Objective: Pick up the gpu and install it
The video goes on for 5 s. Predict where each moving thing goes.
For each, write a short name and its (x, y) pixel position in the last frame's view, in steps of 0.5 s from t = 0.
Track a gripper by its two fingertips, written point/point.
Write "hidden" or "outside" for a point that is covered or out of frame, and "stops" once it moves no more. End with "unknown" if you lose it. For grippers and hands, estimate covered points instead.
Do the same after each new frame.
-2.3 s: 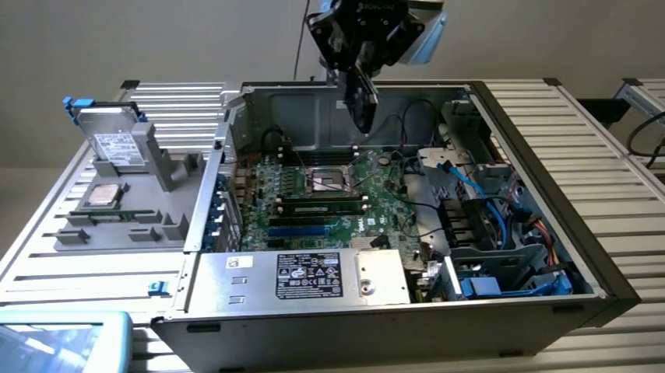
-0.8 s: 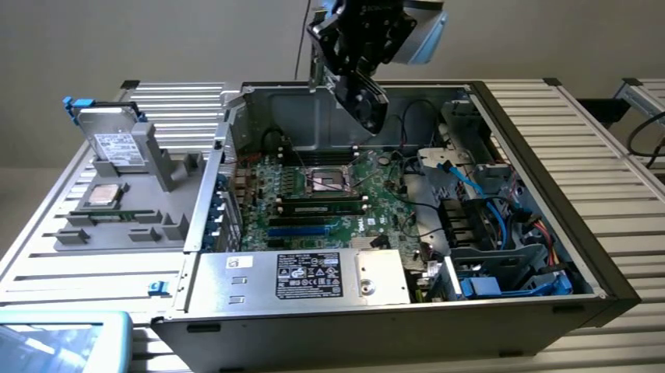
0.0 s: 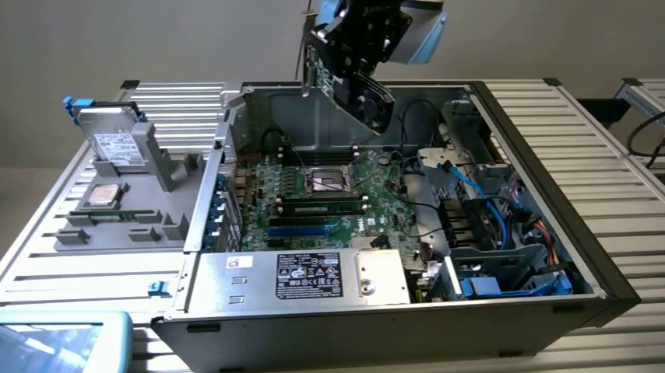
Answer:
graphics card with black cooler: (351, 93) (350, 94) (349, 95) (348, 95) (347, 97) (347, 98) (347, 100) (348, 103) (348, 105) stops
gripper: (355, 92)/(344, 97) (354, 93)/(344, 98) (354, 94)/(345, 100) (354, 96)/(346, 102) (354, 98)/(347, 105) (353, 100)/(348, 108) (354, 102)/(350, 110) (355, 104)/(353, 112) (356, 106)/(354, 114) stops

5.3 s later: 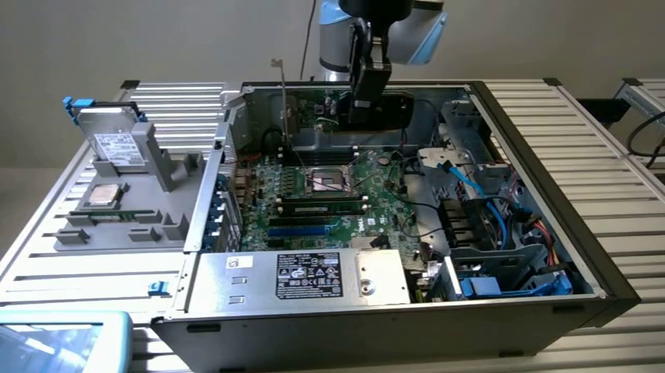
graphics card with black cooler: (348, 110) (347, 110) (343, 111) (335, 113) (327, 117) (322, 123) (318, 128) (317, 131) (317, 132) stops
gripper: (355, 111)/(357, 119) (355, 111)/(357, 119) (351, 111)/(352, 120) (341, 113)/(343, 121) (335, 118)/(336, 126) (330, 121)/(331, 130) (325, 128)/(326, 137) (325, 131)/(326, 140) stops

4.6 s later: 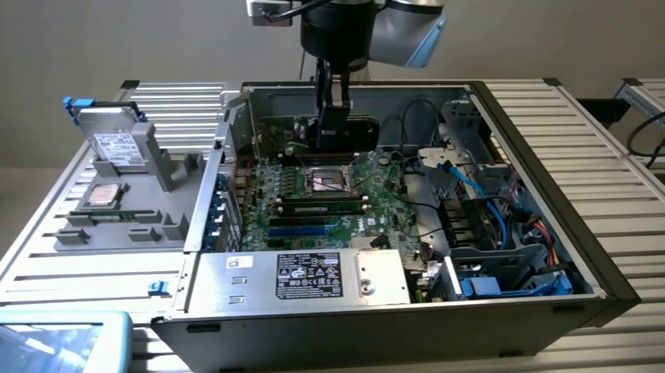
graphics card with black cooler: (317, 136) (317, 137) (317, 138) (317, 140) (317, 141) (317, 143) (317, 144) (317, 145) (317, 146) (315, 148) (313, 151)
gripper: (325, 134)/(326, 143) (324, 136)/(326, 145) (325, 137)/(326, 146) (325, 138)/(326, 147) (325, 140)/(326, 149) (325, 141)/(326, 150) (325, 142)/(326, 152) (325, 144)/(326, 153) (325, 145)/(326, 154) (324, 148)/(325, 157) (321, 150)/(322, 159)

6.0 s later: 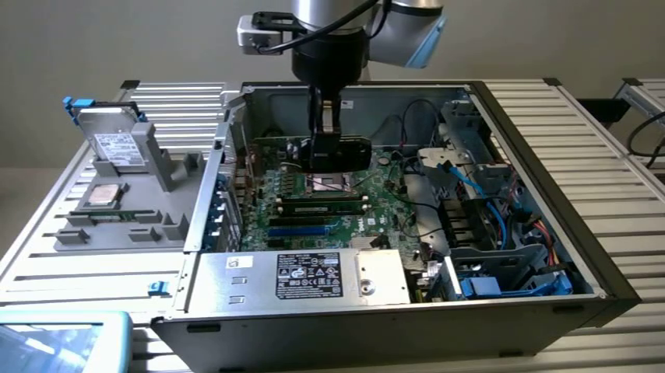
graphics card with black cooler: (310, 155) (309, 159) (309, 163) (308, 167) (307, 171) (306, 175) (305, 180) (304, 185) (303, 189) (300, 192) (298, 195)
gripper: (318, 154)/(319, 164) (317, 157)/(318, 167) (317, 161)/(318, 170) (316, 164)/(316, 174) (315, 168)/(315, 178) (314, 173)/(314, 183) (313, 178)/(313, 188) (312, 183)/(313, 193) (311, 187)/(312, 197) (310, 190)/(310, 200) (307, 192)/(308, 202)

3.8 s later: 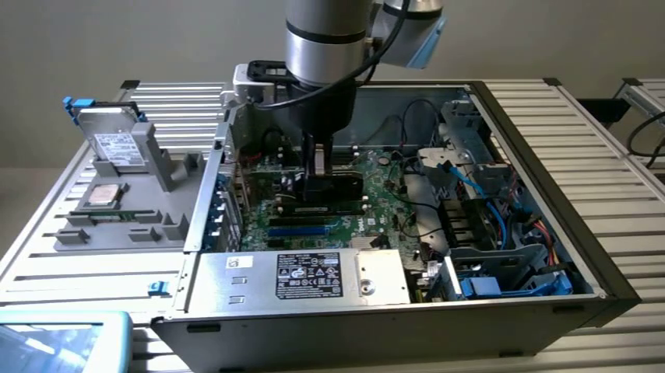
graphics card with black cooler: (303, 188) (301, 191) (299, 194) (298, 197) (297, 199) (297, 201) (297, 203) (296, 205) (295, 207) stops
gripper: (311, 185)/(312, 196) (310, 189)/(311, 199) (309, 191)/(309, 201) (306, 193)/(307, 203) (306, 195)/(307, 205) (306, 198)/(307, 208) (306, 200)/(307, 210) (306, 202)/(306, 212) (306, 204)/(306, 214) stops

